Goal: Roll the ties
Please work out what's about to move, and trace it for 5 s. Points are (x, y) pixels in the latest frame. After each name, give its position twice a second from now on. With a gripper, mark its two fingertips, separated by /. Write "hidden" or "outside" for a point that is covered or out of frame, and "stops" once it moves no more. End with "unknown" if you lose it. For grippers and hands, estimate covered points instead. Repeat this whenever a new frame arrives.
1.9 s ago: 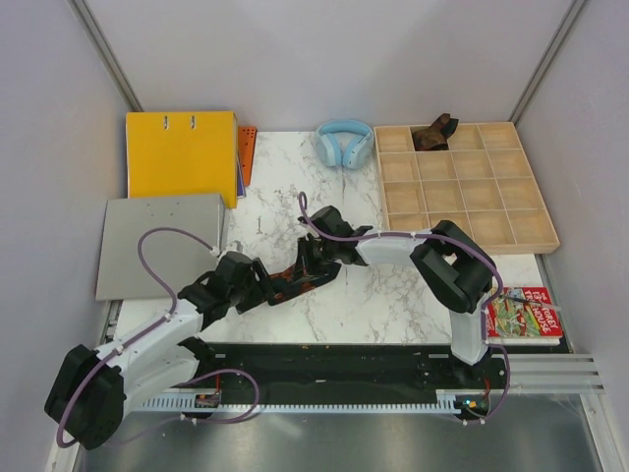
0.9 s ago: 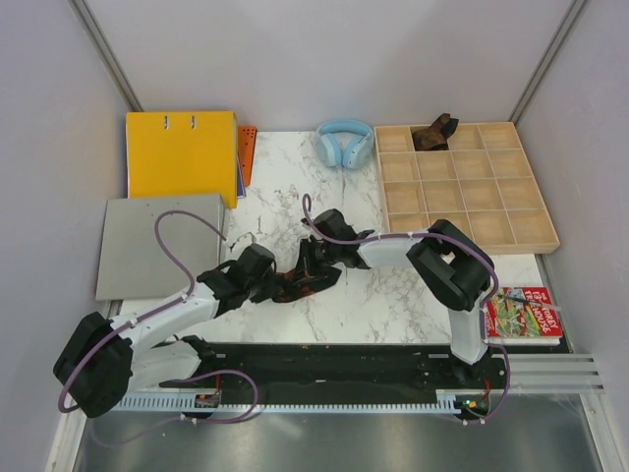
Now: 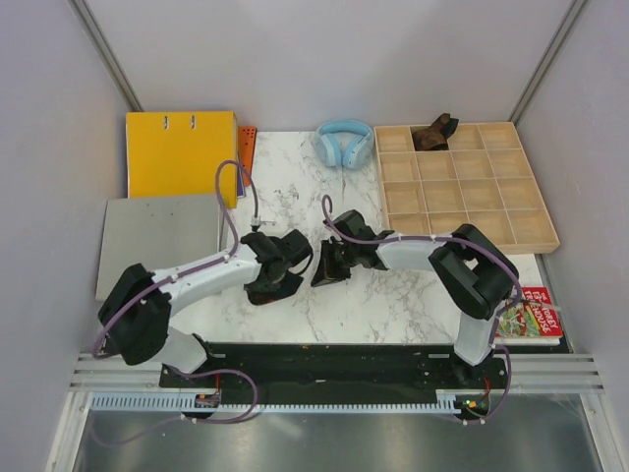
dark tie with orange pattern: (275, 286) (278, 285) (286, 284) (287, 283) (283, 281) (281, 280) (281, 279) (282, 277) (283, 274) (284, 271) (285, 264)
robot's left gripper: (250, 285)/(259, 285) (259, 282)/(267, 284) (269, 279)/(287, 289) (287, 276)/(312, 286) (257, 284)/(285, 282) (251, 293)/(275, 284) (255, 294)/(277, 285) (265, 287)/(285, 278) (273, 281)/(286, 275) (278, 278)/(285, 275) (279, 277)/(285, 273)
robot's right gripper: (313, 284)/(313, 284) (334, 279)/(334, 279) (348, 275)/(348, 275) (356, 272)/(356, 272) (340, 275)/(340, 275) (290, 279)/(290, 279) (289, 287)/(289, 287) (294, 281)/(294, 281) (293, 281)/(293, 281) (294, 278)/(294, 278) (335, 263)/(335, 263)

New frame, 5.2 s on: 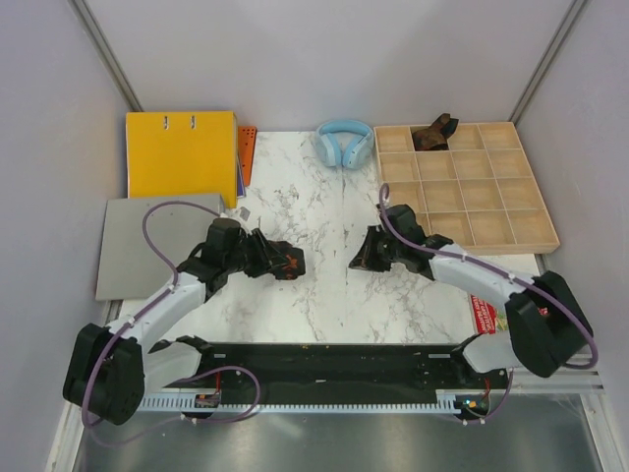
dark tie with orange pattern: (286, 261) (312, 219) (364, 178) (391, 147) (385, 139) (391, 155) (396, 163) stops
robot's left gripper: (281, 264)/(287, 261) (307, 221)/(313, 218) (359, 178)/(366, 176) (386, 151)/(392, 149) (383, 144)/(388, 142) (387, 159)/(392, 157) (393, 168)/(398, 166) (389, 165)/(409, 159) (381, 171)/(404, 164) (364, 176)/(390, 167) (298, 224)/(327, 217)
robot's right gripper: (351, 265)/(351, 265) (415, 252)/(416, 252) (429, 264)/(429, 264) (437, 274)/(438, 274) (435, 276)/(435, 276) (430, 279)/(430, 279) (427, 280)/(427, 280) (424, 280)/(424, 280) (423, 281)/(424, 281) (417, 274)/(427, 279) (395, 278)/(409, 283)

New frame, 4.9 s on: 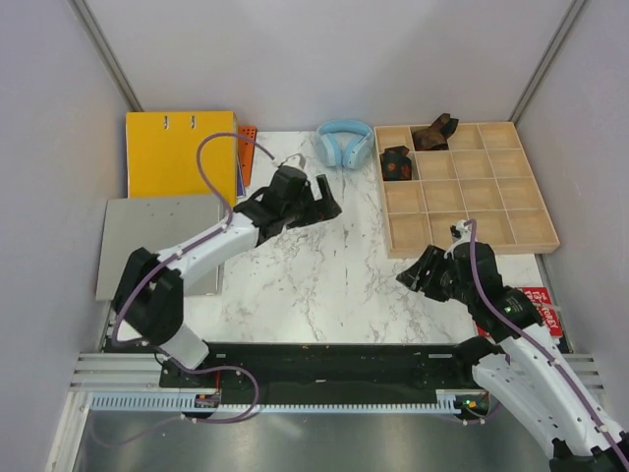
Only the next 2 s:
robot's left gripper: (310, 216)/(339, 209) (234, 240)/(265, 232) (205, 254)/(238, 249) (198, 237)/(231, 233) (203, 233)/(233, 232)
robot's right gripper: (397, 277)/(411, 282) (375, 285)/(390, 289) (368, 292)/(384, 294) stops

